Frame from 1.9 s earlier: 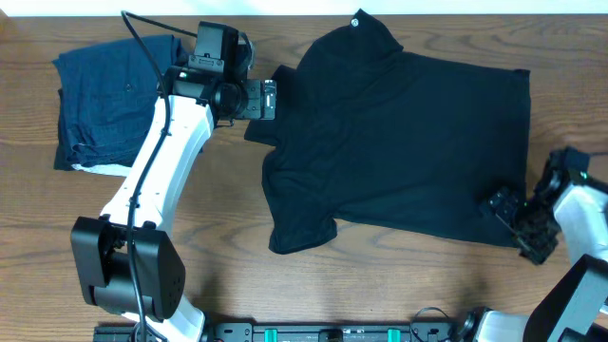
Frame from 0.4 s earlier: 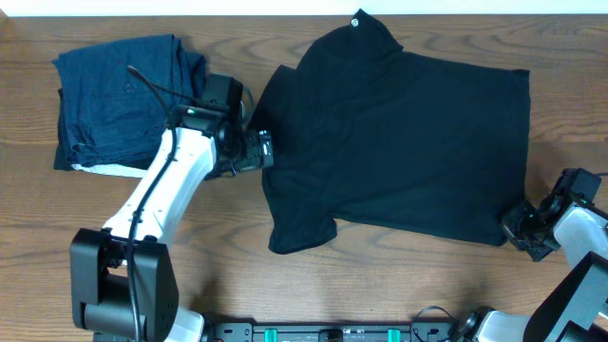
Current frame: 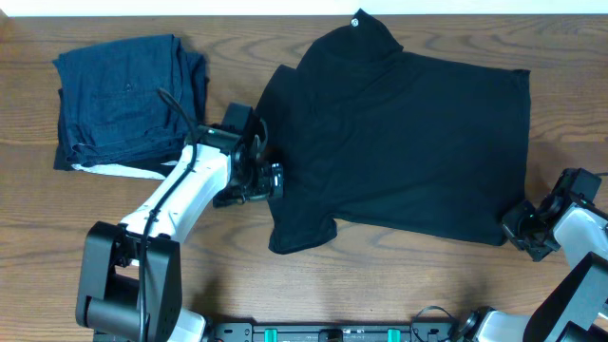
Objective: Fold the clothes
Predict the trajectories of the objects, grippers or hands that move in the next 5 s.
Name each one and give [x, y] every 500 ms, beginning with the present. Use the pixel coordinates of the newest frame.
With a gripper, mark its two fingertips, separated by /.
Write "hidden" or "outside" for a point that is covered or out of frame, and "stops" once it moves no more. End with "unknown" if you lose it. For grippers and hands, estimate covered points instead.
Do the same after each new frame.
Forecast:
black t-shirt: [394, 138] [394, 138] [394, 138] [395, 137] [398, 135] [402, 128] [403, 120] [405, 112] stops
robot's left gripper: [237, 200]/[279, 197] [248, 237]/[286, 234] [262, 237]/[297, 240] [276, 243]/[277, 243] [279, 205]/[280, 205] [280, 155]/[280, 155] [292, 123]/[293, 123] [300, 111]/[301, 111] [304, 103]/[304, 103] [303, 105]/[304, 105] [297, 101]/[298, 101]
robot's right gripper: [512, 234]/[512, 234] [512, 233]/[512, 233] [512, 233]/[512, 233] [509, 235]/[509, 235] [513, 220]/[513, 220] [518, 202]/[518, 202] [527, 181]/[527, 181] [529, 174]/[529, 174] [521, 169]/[521, 169] [528, 171]/[528, 171] [529, 170]/[529, 170]

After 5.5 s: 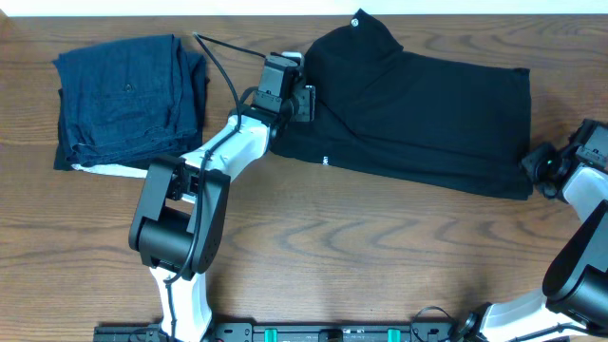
robot's left gripper: [285, 90]/[310, 93] [251, 91]/[252, 91] [282, 125]/[282, 125] [282, 135]/[283, 135] stops
robot's right gripper: [530, 155]/[540, 169] [514, 117]/[529, 125] [428, 123]/[428, 123] [354, 127]/[360, 120] [334, 140]/[346, 120] [327, 144]/[336, 131] [326, 147]/[334, 135] [326, 151]/[334, 140] [330, 136]/[330, 136] [357, 105]/[358, 104] [357, 104]/[372, 95]

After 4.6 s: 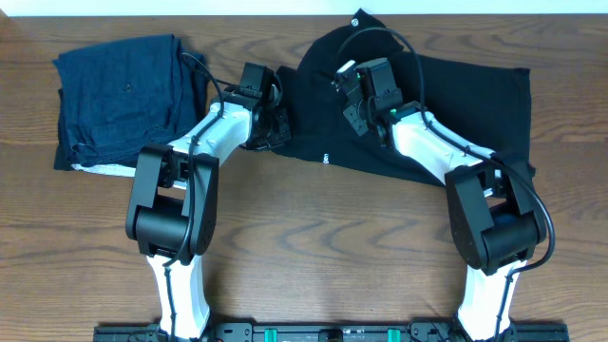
robot's left gripper: [284, 138]/[285, 138] [284, 138]/[285, 138] [284, 138]/[285, 138] [284, 138]/[285, 138] [284, 138]/[285, 138] [284, 138]/[285, 138] [284, 138]/[285, 138] [284, 138]/[285, 138] [284, 138]/[285, 138] [282, 106]/[286, 106] [288, 103]/[289, 103]
robot's right gripper: [352, 104]/[364, 96] [365, 110]/[372, 106] [374, 151]/[374, 151] [382, 148]/[382, 148] [406, 124]/[408, 123] [430, 125]/[431, 125] [472, 166]/[472, 166] [483, 169]/[483, 169] [498, 145]/[501, 146] [500, 120]/[537, 135] [497, 119]/[541, 137]

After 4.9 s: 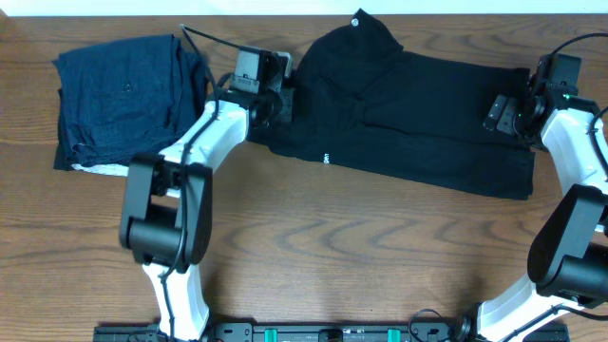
black t-shirt: [405, 111] [405, 111] [405, 111] [398, 116] [377, 130] [374, 132] stops
robot's left gripper: [288, 100]/[289, 100] [279, 104]/[280, 104] [275, 112]/[275, 112] [270, 129]/[271, 129] [259, 180]/[260, 180] [262, 149]/[267, 150] [265, 119]/[270, 120] [265, 120]/[270, 121] [268, 113]/[273, 114] [277, 114]/[278, 114] [277, 125]/[277, 126]
robot's right gripper: [497, 119]/[541, 137] [497, 119]/[541, 137] [497, 119]/[541, 137] [497, 119]/[541, 137] [497, 119]/[541, 137] [497, 119]/[541, 137] [499, 111]/[543, 130] [505, 123]/[517, 128] [513, 129]/[513, 129] [499, 129]/[499, 129] [500, 138]/[500, 138]

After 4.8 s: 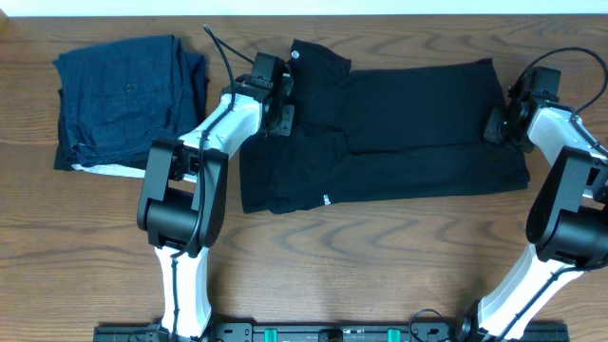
black t-shirt: [374, 133] [376, 142] [377, 150] [378, 154] [378, 154] [376, 156] stops
robot's left gripper: [277, 123]/[278, 123] [274, 135]/[275, 135] [272, 141]/[273, 141] [263, 141]/[265, 141] [266, 196]/[267, 197] [250, 205]/[251, 205] [238, 212]/[242, 213] [239, 105]/[276, 110] [260, 54]/[292, 62] [275, 57]/[301, 68] [281, 64]/[304, 76]
robot's right gripper: [499, 136]/[499, 136] [510, 150]/[510, 150] [517, 170]/[519, 171] [519, 143]/[535, 150] [514, 140]/[534, 150] [513, 140]/[536, 150] [511, 139]/[538, 151] [512, 118]/[543, 129] [516, 79]/[548, 87] [490, 92]/[521, 97] [490, 87]/[523, 88]

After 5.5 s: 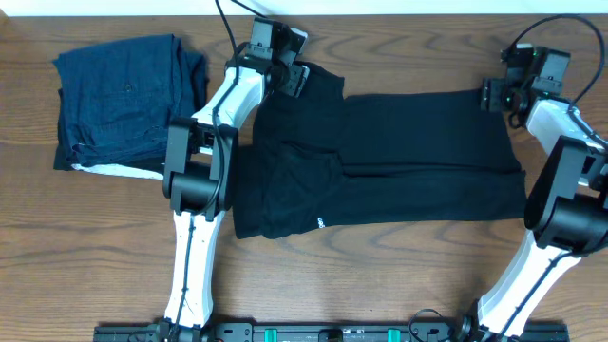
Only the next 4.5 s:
black t-shirt: [372, 158] [372, 158] [372, 158] [372, 158] [372, 158] [372, 158] [372, 165] [372, 175] [371, 184] [371, 188]
robot's left gripper: [281, 67]/[304, 79] [282, 68]/[303, 79] [282, 69]/[303, 79] [282, 69]/[303, 78] [292, 75]/[293, 75] [290, 76]/[291, 76] [282, 76]/[283, 76] [279, 128]/[280, 129] [273, 182]/[274, 182] [270, 193]/[271, 193]
robot's right gripper: [484, 88]/[516, 87] [479, 90]/[511, 89] [479, 94]/[504, 93] [474, 92]/[492, 91] [480, 91]/[480, 91] [481, 97]/[481, 97] [491, 98]/[491, 98] [503, 132]/[503, 132] [517, 158]/[517, 158] [507, 176]/[507, 176]

